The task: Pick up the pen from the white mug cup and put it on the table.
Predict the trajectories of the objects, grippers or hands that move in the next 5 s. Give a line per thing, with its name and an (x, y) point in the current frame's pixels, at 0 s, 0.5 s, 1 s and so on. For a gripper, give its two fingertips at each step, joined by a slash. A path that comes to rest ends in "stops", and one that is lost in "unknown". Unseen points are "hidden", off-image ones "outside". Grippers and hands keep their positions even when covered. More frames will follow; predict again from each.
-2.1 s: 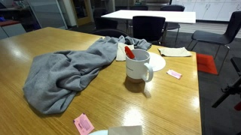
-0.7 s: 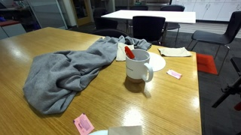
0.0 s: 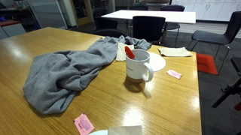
gripper: outside outside outside (169, 8)/(174, 13) (157, 22)/(157, 32) (153, 32)/(150, 45) (152, 33)/(150, 46) (149, 42)/(147, 50) (141, 44)/(139, 51) (135, 50)/(134, 54) (132, 53)/(130, 58)

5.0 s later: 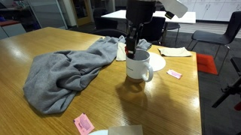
red-capped marker pen: (134, 61) (134, 61) (136, 54) (145, 39) (163, 27) (193, 39) (198, 63) (183, 80) (179, 98) (176, 115) (186, 127)
gripper: (132, 53)/(130, 58) (131, 55)/(130, 58) (132, 51)/(131, 54) (140, 31)/(139, 34) (156, 19)/(158, 22) (187, 31)/(194, 34) (191, 61)/(199, 66) (176, 79)/(183, 84) (167, 91)/(173, 96) (162, 91)/(176, 103) (150, 74)/(173, 94)

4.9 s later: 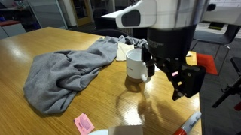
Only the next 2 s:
gripper: (151, 77)/(174, 97) (147, 57)/(171, 75) (156, 30)/(186, 45) outside/(207, 3) outside

